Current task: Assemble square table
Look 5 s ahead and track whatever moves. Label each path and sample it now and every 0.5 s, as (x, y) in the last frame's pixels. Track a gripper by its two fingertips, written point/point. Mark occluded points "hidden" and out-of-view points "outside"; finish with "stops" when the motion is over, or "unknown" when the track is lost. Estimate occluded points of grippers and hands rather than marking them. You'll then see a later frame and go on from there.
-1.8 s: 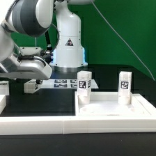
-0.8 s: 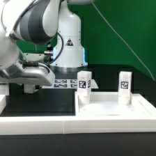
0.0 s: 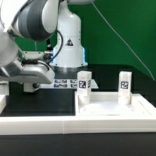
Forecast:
white table leg: (33, 85) (32, 81) (32, 79) (37, 81) (40, 84) (50, 84) (62, 81) (87, 80) (102, 81) (121, 85) (132, 85)
gripper: (27, 85)/(35, 86) (27, 78)/(36, 79) (24, 80)/(33, 81) (31, 79)/(40, 81) (33, 82)/(43, 84) (48, 80)/(60, 81) (56, 78)/(69, 79) (83, 75)/(96, 76) (95, 76)/(108, 77) (124, 81)/(136, 81) (127, 78)/(141, 79)

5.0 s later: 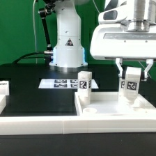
white table leg: (132, 85) (134, 86) (134, 87) (138, 85) (136, 84) (133, 83) (129, 81) (139, 83) (138, 84) (141, 90) (141, 91)
gripper: (127, 78)/(141, 79) (128, 79)/(141, 80) (128, 79)/(142, 81) (133, 76)/(146, 77) (131, 75)/(144, 77) (124, 72)/(138, 72) (123, 73)/(137, 73) (133, 75)/(146, 74) (132, 76)/(146, 76) (135, 82)/(149, 82) (135, 82)/(148, 82)

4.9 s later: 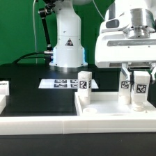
white table leg: (141, 90) (141, 93) (140, 96) (139, 95) (139, 95) (139, 95) (139, 95) (139, 95) (139, 95) (138, 95) (137, 96)
gripper: (135, 82)/(148, 82) (136, 85)/(149, 85) (135, 89)/(148, 89) (134, 89)/(148, 89) (126, 89)/(155, 90) (127, 80)/outside (125, 82)/(155, 82) (120, 84)/(149, 84) (125, 86)/(155, 85) (130, 86)/(147, 86) (131, 86)/(145, 86)

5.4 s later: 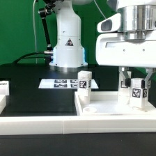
white table leg: (138, 96) (139, 96) (139, 97) (139, 97) (139, 97) (139, 97) (139, 97) (139, 97) (136, 97) (135, 97) (134, 97)
white square tabletop: (112, 105) (112, 105) (112, 105) (112, 105) (112, 105) (112, 105) (112, 105) (112, 105) (111, 105) (109, 104) (109, 104)
gripper: (131, 86)/(143, 87) (130, 86)/(138, 88) (131, 86)/(135, 89) (131, 85)/(139, 90) (129, 86)/(149, 91) (122, 87)/(149, 90) (121, 87)/(151, 89) (121, 87)/(151, 88) (127, 87)/(144, 88) (129, 87)/(142, 88) (128, 88)/(138, 89)

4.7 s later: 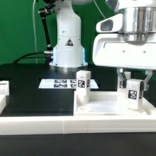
white table leg: (135, 97) (134, 97) (131, 97) (132, 97) (132, 97) (132, 97) (132, 97) (132, 97) (134, 97) (136, 97) (138, 97)
gripper: (129, 87)/(141, 89) (128, 88)/(137, 90) (126, 87)/(130, 90) (127, 87)/(130, 91) (127, 86)/(140, 91) (126, 87)/(146, 91) (121, 88)/(149, 90) (118, 89)/(148, 90) (125, 89)/(141, 90) (126, 89)/(139, 90) (134, 88)/(143, 90)

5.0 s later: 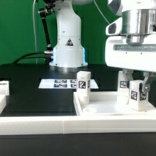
gripper: (134, 88)/(143, 90) (135, 88)/(139, 91) (137, 89)/(136, 91) (137, 88)/(137, 92) (135, 88)/(143, 93) (129, 88)/(148, 93) (124, 88)/(151, 91) (122, 88)/(151, 90) (129, 89)/(143, 90) (130, 89)/(141, 90) (132, 88)/(139, 90)

